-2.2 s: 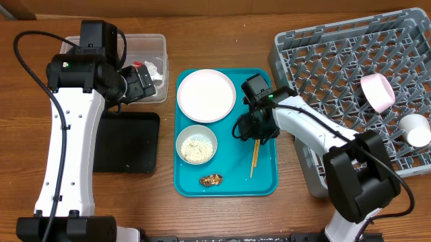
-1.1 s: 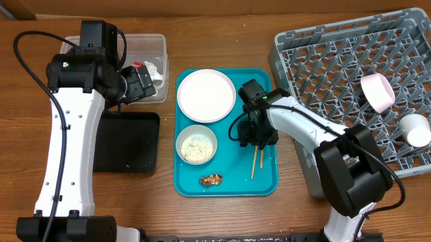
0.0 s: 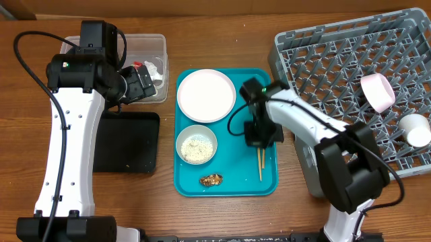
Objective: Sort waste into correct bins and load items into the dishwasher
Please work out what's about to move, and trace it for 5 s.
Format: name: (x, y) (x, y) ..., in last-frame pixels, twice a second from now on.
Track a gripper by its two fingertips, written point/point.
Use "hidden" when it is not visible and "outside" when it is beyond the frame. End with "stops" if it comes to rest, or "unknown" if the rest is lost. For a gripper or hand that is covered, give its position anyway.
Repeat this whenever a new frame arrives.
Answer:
wooden chopstick: (258, 143) (296, 89) (309, 109) hidden hidden hidden hidden hidden hidden hidden hidden
wooden chopstick: (263, 132) (263, 132) (263, 132) (263, 132) (263, 132) (263, 132) (263, 132) (263, 132) (262, 132) (268, 103) (280, 98)
robot's right gripper: (259, 147)/(259, 147) (300, 100)/(300, 99) (311, 120)/(311, 120) (305, 127)/(315, 124) (303, 117)/(314, 115) (267, 110)/(281, 107) (253, 128)/(268, 127) (259, 146)/(270, 145) (264, 147)/(264, 147) (266, 125)/(266, 125) (318, 104)/(319, 104)

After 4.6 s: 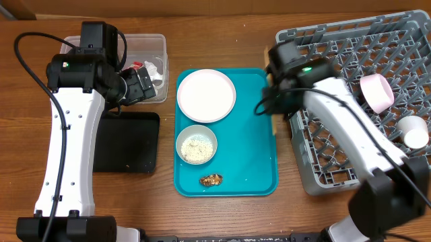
wooden chopstick: (270, 91) (283, 100) (296, 109) (304, 115) (302, 113) stops
robot's left gripper: (114, 106)/(149, 92) (114, 106)/(149, 91) (114, 106)/(149, 91) (114, 106)/(149, 91) (114, 106)/(149, 91) (114, 106)/(149, 91) (114, 105)/(149, 90) (137, 105)/(173, 94) (191, 123)/(225, 124) (216, 152)/(238, 155) (216, 151)/(226, 153)
robot's right gripper: (273, 109)/(273, 109) (316, 108)/(316, 108) (304, 124)/(312, 123) (301, 124)/(311, 122) (297, 125)/(309, 124) (283, 92)/(302, 90) (261, 92)/(289, 91) (263, 97)/(295, 98) (309, 91)/(342, 103) stops

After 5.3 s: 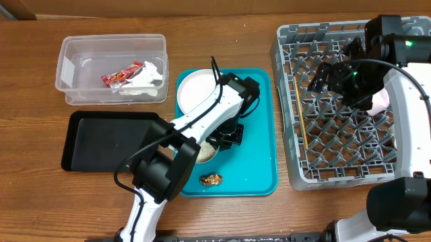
small grey-white bowl: (199, 144) (195, 141) (172, 121) (148, 124) (138, 131) (134, 127) (127, 120) stops
white rice: (200, 149) (197, 146) (174, 125) (150, 129) (138, 137) (131, 141) (124, 145) (119, 147) stops
robot's left gripper: (217, 150)/(219, 150) (213, 149)/(213, 149) (193, 122)/(193, 122) (168, 118)/(168, 118) (149, 127)/(149, 127) (139, 122)/(139, 122) (124, 115)/(124, 115) stops

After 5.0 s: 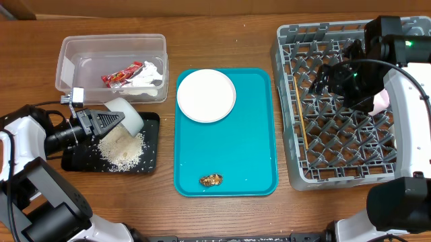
small grey-white bowl: (125, 116) (132, 121) (163, 122) (221, 128) (227, 135) (226, 136) (226, 137) (226, 138) (226, 138) (232, 139) (236, 135)
robot's left gripper: (123, 114)/(123, 114) (121, 115)/(121, 115) (163, 118)/(163, 118) (245, 138)/(245, 138) (239, 142)/(241, 143) (218, 122)/(235, 126) (145, 111)/(178, 102) (138, 113)/(173, 101) stops
robot's right gripper: (310, 94)/(343, 106) (310, 94)/(343, 106) (310, 94)/(343, 106) (310, 94)/(343, 106) (310, 95)/(343, 107) (309, 95)/(342, 107) (260, 101)/(293, 101) (236, 132)/(259, 131) (244, 142)/(253, 142) (252, 141)/(254, 141) (255, 144)/(256, 144)

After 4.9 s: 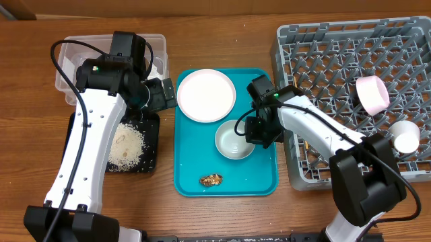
small grey-white bowl: (235, 139) (241, 107) hidden hidden hidden (401, 49) hidden (378, 61) stops
pale pink plate: (206, 95) (206, 95) (206, 95) (206, 95) (206, 95) (206, 95) (206, 95) (206, 95) (206, 96) (208, 99) (225, 90)
robot's left gripper: (138, 113)/(173, 102) (138, 113)/(173, 102) (138, 112)/(173, 101) (139, 113)/(173, 101) (139, 111)/(173, 100) (139, 111)/(173, 99) (139, 111)/(173, 99) (139, 111)/(173, 100) (137, 113)/(172, 101) (109, 121)/(142, 103) (109, 121)/(142, 102)
robot's right gripper: (254, 143)/(255, 143) (266, 106)/(266, 106) (368, 37)/(368, 37) outside outside (411, 67)/(413, 67) (370, 60)/(388, 61) (288, 65)/(310, 68) (235, 94)/(254, 95) (230, 106)/(242, 106) (253, 109)/(253, 109)

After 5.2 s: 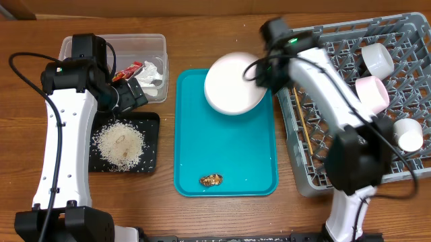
pale pink plate: (236, 83) (273, 76) (309, 68) (338, 63) (337, 68) stops
robot's left gripper: (109, 121)/(142, 102) (109, 121)/(142, 102) (109, 121)/(142, 102) (109, 121)/(142, 102) (109, 121)/(142, 102) (155, 119)/(190, 115) (190, 160)/(222, 171) (189, 177)/(217, 189) (201, 183)/(209, 186) (199, 171)/(204, 172) (142, 131)/(148, 129)
robot's right gripper: (270, 85)/(270, 85) (383, 36)/(383, 36) (376, 75)/(377, 75) (336, 78)/(341, 79) (280, 81)/(316, 84) (301, 89)/(337, 99) (319, 91)/(355, 104) stops

